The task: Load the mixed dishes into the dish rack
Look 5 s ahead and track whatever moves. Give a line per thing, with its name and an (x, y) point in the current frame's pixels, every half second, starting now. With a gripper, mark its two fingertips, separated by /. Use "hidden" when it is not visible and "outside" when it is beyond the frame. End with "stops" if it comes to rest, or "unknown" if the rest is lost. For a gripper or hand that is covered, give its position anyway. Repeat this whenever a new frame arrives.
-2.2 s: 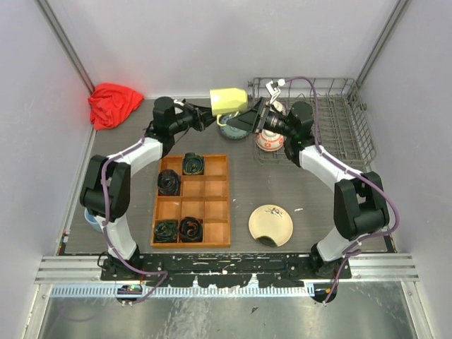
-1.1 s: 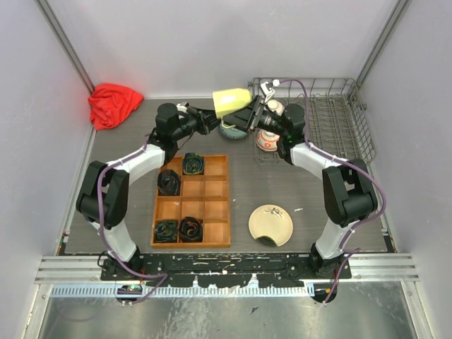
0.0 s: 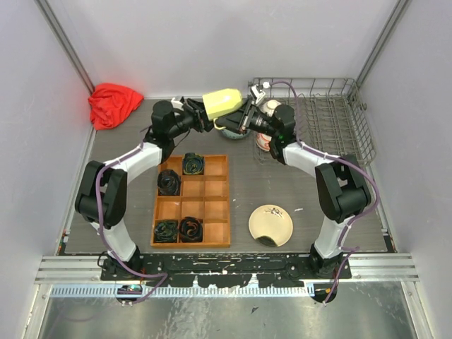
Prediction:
yellow mug: (222, 105) (267, 88) (302, 81) (324, 80) (332, 89) (336, 97) (341, 99) stops
robot's left gripper: (224, 114)/(222, 105) (207, 121)/(207, 106) (196, 131)/(203, 119) (188, 139)/(198, 128) (188, 144)/(198, 133) (188, 142)/(198, 131) (189, 141)/(199, 130) (190, 142)/(199, 131) (190, 142)/(199, 131) (189, 144)/(200, 133) (167, 148)/(181, 135)
robot's right gripper: (217, 120)/(217, 121) (257, 101)/(258, 103) (298, 83)/(300, 85) (316, 92)/(318, 94) (326, 102)/(329, 103) (331, 110)/(335, 111) (337, 112)/(340, 113) (334, 112)/(337, 113) (332, 109)/(342, 112) (331, 111)/(344, 115) (335, 104)/(349, 108)

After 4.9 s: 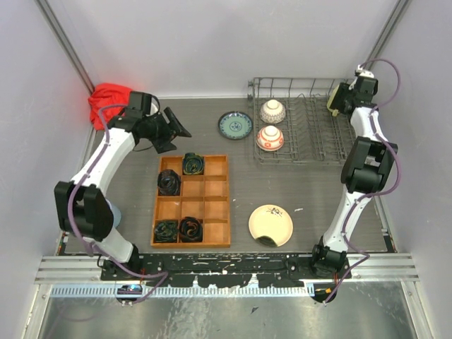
light blue mug: (104, 215) (104, 215) (104, 215) (104, 215) (104, 214) (106, 211) (118, 197) (138, 143) (168, 111) (183, 101) (194, 95)
robot's left gripper: (176, 147)/(189, 135) (113, 170)/(129, 149) (93, 205)/(110, 183) (102, 216)/(114, 198) (103, 203)/(111, 192) (113, 201)/(118, 196) (127, 189)/(128, 188) (144, 125)/(144, 124) (167, 95)/(167, 94) (185, 82)/(185, 81) (193, 77)/(192, 76)
robot's right gripper: (334, 105)/(348, 109) (336, 83)/(350, 89) (309, 72)/(322, 77) (286, 74)/(298, 77) (291, 73)/(303, 77) (293, 81)/(306, 85) (290, 80)/(302, 84) (249, 85)/(259, 87) (229, 95)/(233, 102) (216, 104)/(218, 113) (212, 102)/(210, 113)

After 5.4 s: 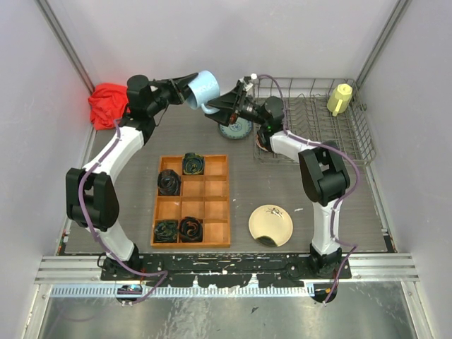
light blue mug: (203, 90) (203, 92) (204, 94) (204, 96) (214, 97) (226, 98) (270, 94) (314, 106) (342, 109) (348, 117) (348, 125)
robot's left gripper: (198, 77)/(197, 75) (200, 80)/(199, 79) (201, 82)/(200, 81) (202, 82)/(202, 80) (206, 89)/(202, 77) (201, 103)/(197, 78) (191, 126)/(197, 104) (178, 151)/(192, 134) (174, 155)/(189, 139) stops
robot's right gripper: (207, 103)/(205, 114) (206, 103)/(203, 111) (204, 106)/(202, 113) (201, 111)/(200, 114) (199, 111)/(198, 115) (222, 108)/(221, 112) (266, 107)/(267, 110) (306, 117)/(308, 120) (337, 121)/(341, 124) (342, 134)/(346, 136) (341, 138)/(345, 140)

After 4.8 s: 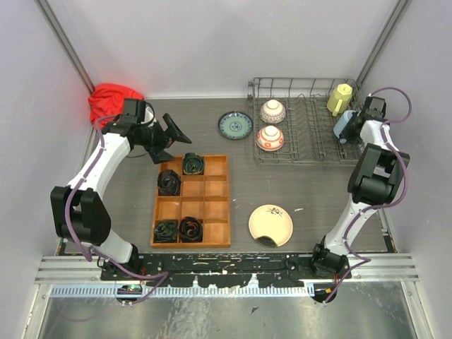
cream plate with dark green patch: (270, 225) (270, 225) (270, 225) (270, 225) (270, 225) (270, 225) (270, 225) (270, 225) (270, 225) (270, 224) (267, 216)
robot's left gripper: (175, 158)/(190, 142) (175, 159)/(191, 143) (175, 157)/(190, 140) (175, 158)/(190, 142) (174, 158)/(189, 142) (174, 171)/(192, 157) (179, 172)/(197, 162) (190, 172)/(209, 164) (200, 181)/(219, 177) (197, 185)/(217, 181) (196, 186)/(215, 182)
robot's right gripper: (342, 138)/(346, 140) (341, 136)/(345, 138) (340, 135)/(344, 137) (337, 136)/(347, 141) (338, 133)/(352, 140) (336, 119)/(351, 127) (305, 153)/(319, 161) (276, 194)/(290, 203) (275, 214)/(286, 221) (268, 214)/(270, 215) (257, 200)/(259, 201)

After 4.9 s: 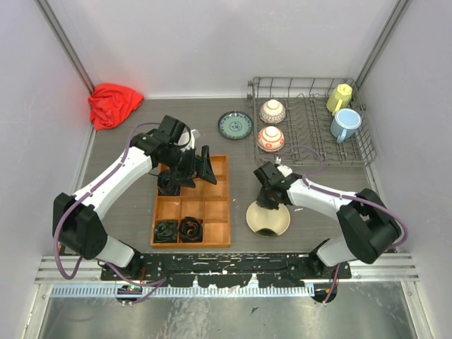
cream plate with dark green patch: (268, 218) (265, 212) (264, 209) (264, 209) (262, 208) (261, 199) (267, 184) (272, 168) (287, 133) (304, 95) (304, 81)
robot's left gripper: (196, 186)/(216, 182) (195, 186)/(215, 183) (195, 187)/(215, 184) (197, 188)/(217, 185) (197, 189)/(216, 186) (197, 188)/(216, 186) (197, 188)/(216, 185) (202, 175)/(221, 172) (198, 169)/(217, 165) (189, 162)/(209, 156) (185, 158)/(204, 150)
robot's right gripper: (260, 204)/(262, 205) (254, 190)/(256, 191) (264, 194)/(276, 200) (274, 214)/(288, 223) (271, 210)/(282, 220) (271, 210)/(274, 214) (278, 209)/(278, 209) (292, 186)/(293, 186) (319, 132)/(320, 133) (323, 94)/(323, 94) (319, 76)/(320, 75)

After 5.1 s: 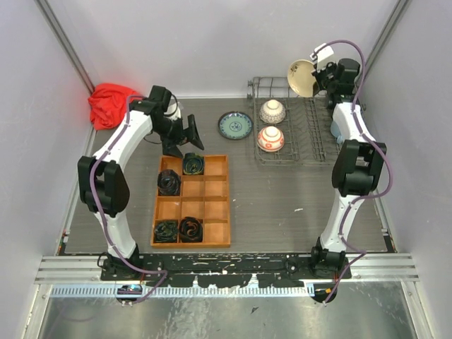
cream plate with dark green patch: (304, 78) (310, 80) (313, 85) (308, 92) (309, 95) (309, 97) (309, 102) (309, 102) (306, 104) stops
robot's left gripper: (183, 157)/(203, 148) (184, 156)/(203, 147) (185, 154)/(204, 144) (186, 152)/(205, 141) (188, 151)/(206, 140) (189, 151)/(207, 140) (189, 149)/(208, 138) (190, 150)/(208, 139) (191, 149)/(209, 138) (191, 149)/(209, 138) (196, 137)/(213, 127)
robot's right gripper: (320, 72)/(320, 72) (326, 72)/(327, 72) (326, 77)/(326, 76) (322, 83)/(322, 82) (323, 86)/(324, 85) (324, 89)/(324, 88) (323, 93)/(323, 93) (322, 94)/(323, 93) (318, 104)/(321, 101) (321, 106)/(325, 101) (326, 106)/(336, 97)

